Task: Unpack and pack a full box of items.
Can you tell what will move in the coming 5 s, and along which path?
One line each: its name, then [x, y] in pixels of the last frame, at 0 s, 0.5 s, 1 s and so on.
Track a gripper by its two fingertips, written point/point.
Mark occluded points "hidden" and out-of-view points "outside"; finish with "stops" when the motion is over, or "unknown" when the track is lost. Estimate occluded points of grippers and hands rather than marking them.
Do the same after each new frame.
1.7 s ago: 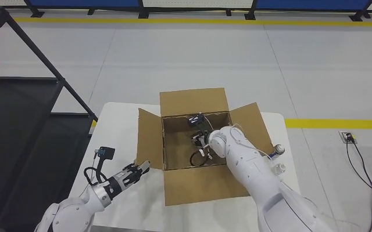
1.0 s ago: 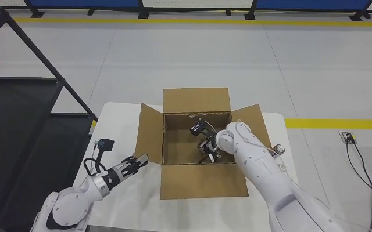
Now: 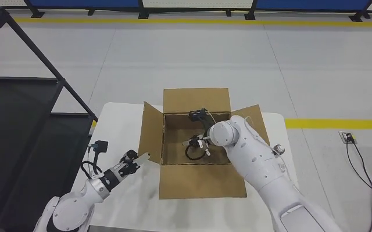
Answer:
metal cylinder: hidden hidden hidden hidden hidden hidden hidden hidden hidden [195, 128] [203, 133]
robot's left gripper: [135, 154]/[149, 154] [134, 154]/[147, 154] [129, 152]/[140, 152] [124, 154]/[132, 153] [120, 154]/[127, 154] [122, 155]/[129, 156] [121, 156]/[127, 157] [120, 156]/[125, 157] [125, 154]/[131, 155] [130, 152]/[137, 153] [130, 152]/[137, 153]
robot's right gripper: [181, 145]/[207, 138] [178, 135]/[206, 140] [178, 136]/[206, 142] [182, 134]/[209, 142] [191, 139]/[206, 143] [191, 138]/[212, 143] [189, 138]/[209, 141] [192, 139]/[203, 140] [190, 133]/[196, 133] [188, 128]/[193, 127] [197, 136]/[204, 134]

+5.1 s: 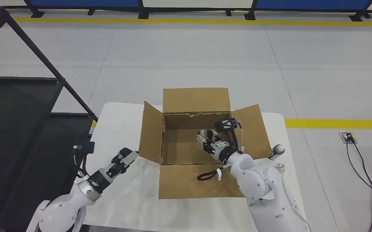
metal cylinder: [204, 135] [229, 142] [256, 153] [268, 166] [276, 179] [280, 192] [281, 197] [279, 195] stops
robot's left gripper: [130, 152]/[137, 153] [136, 153]/[142, 155] [136, 153]/[142, 155] [138, 152]/[144, 154] [138, 152]/[143, 154] [138, 151]/[143, 153] [138, 151]/[143, 152] [136, 152]/[140, 153] stops
robot's right gripper: [197, 136]/[204, 134] [204, 134]/[211, 130] [250, 156]/[258, 152] [269, 171]/[278, 168] [272, 185]/[279, 181] [279, 195]/[286, 191] [281, 202]/[287, 198] [278, 200]/[285, 196] [276, 196]/[282, 192] [272, 197]/[283, 190] [268, 199]/[289, 186]

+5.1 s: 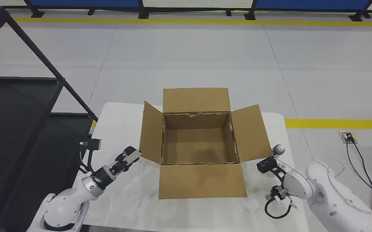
cardboard box: [199, 140] [199, 140] [199, 140] [199, 140] [199, 140] [198, 140] [193, 142] stops
metal cylinder: [277, 195] [277, 195] [277, 195] [277, 195] [277, 195] [277, 195] [277, 195] [277, 195] [277, 195] [277, 193] [278, 181]
robot's left gripper: [135, 151]/[139, 152] [131, 143]/[133, 143] [96, 130]/[82, 123] [97, 133]/[87, 123] [90, 133]/[78, 124] [83, 136]/[69, 127] [85, 137]/[71, 128] [89, 135]/[75, 127] [97, 130]/[84, 121] [99, 131]/[86, 122] [99, 132]/[87, 123]
robot's right gripper: [266, 199]/[291, 185] [259, 181]/[292, 173] [271, 174]/[293, 169] [272, 167]/[282, 163] [264, 138]/[271, 144] [255, 141]/[255, 141] [249, 144]/[249, 144] [255, 144]/[262, 147] [273, 188]/[300, 184] [263, 199]/[295, 196] [265, 195]/[283, 194]

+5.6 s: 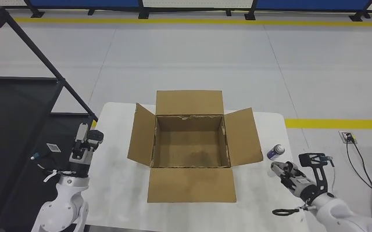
metal cylinder: [280, 168] [234, 147] [207, 135] hidden hidden hidden hidden [183, 147] stops
robot's left gripper: [96, 132]/[83, 124] [94, 137]/[78, 130] [86, 140]/[68, 134] [82, 142]/[62, 137] [80, 142]/[58, 138] [81, 141]/[58, 136] [87, 137]/[67, 131] [95, 133]/[79, 126] [105, 131]/[93, 123] stops
robot's right gripper: [274, 166]/[280, 165] [242, 140]/[248, 139] [185, 137]/[191, 134] [180, 145]/[185, 142] [176, 149]/[188, 144] [168, 145]/[186, 138] [161, 140]/[185, 132] [236, 150]/[272, 144] [273, 164]/[304, 166] [265, 167]/[294, 170] [274, 163]/[281, 164]

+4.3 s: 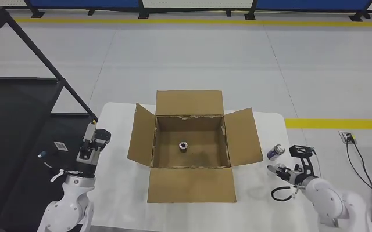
small white bottle: [277, 170] [277, 170] [282, 159] [252, 136] [199, 139] stops
robot's left gripper: [104, 131]/[92, 124] [103, 132]/[92, 124] [103, 131]/[91, 124] [98, 134]/[83, 127] [92, 138]/[75, 131] [90, 139]/[71, 132] [89, 138]/[71, 132] [94, 136]/[77, 129] [107, 132]/[95, 125] stops
robot's right gripper: [266, 167]/[297, 169] [267, 165]/[287, 166] [285, 153]/[291, 154] [253, 132]/[260, 131] [194, 136]/[200, 134] [193, 135]/[199, 133] [186, 136]/[210, 130] [208, 133]/[242, 126] [273, 139]/[305, 146] [265, 145]/[295, 151] [277, 143]/[285, 145]

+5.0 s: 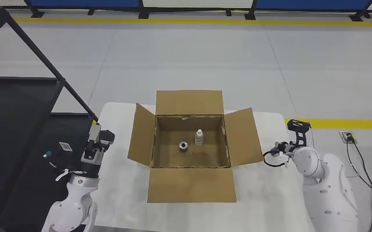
blue spray can: [278, 150] [273, 126] hidden hidden hidden [206, 147] [206, 147] [206, 147] [206, 147] hidden hidden
robot's left gripper: [108, 132]/[97, 125] [104, 134]/[91, 126] [98, 137]/[82, 130] [95, 138]/[78, 131] [94, 138]/[76, 131] [115, 140]/[107, 135] [145, 144]/[149, 143] [168, 147]/[180, 146] [170, 147]/[183, 144] stops
robot's right gripper: [277, 143]/[285, 145] [272, 123]/[282, 123] [205, 143]/[213, 139] [200, 144]/[208, 141] [196, 145]/[210, 139] [192, 147]/[223, 138] [235, 136]/[261, 135] [249, 137]/[260, 140] [235, 145]/[238, 142] [206, 151]/[218, 144] [195, 156]/[212, 145]

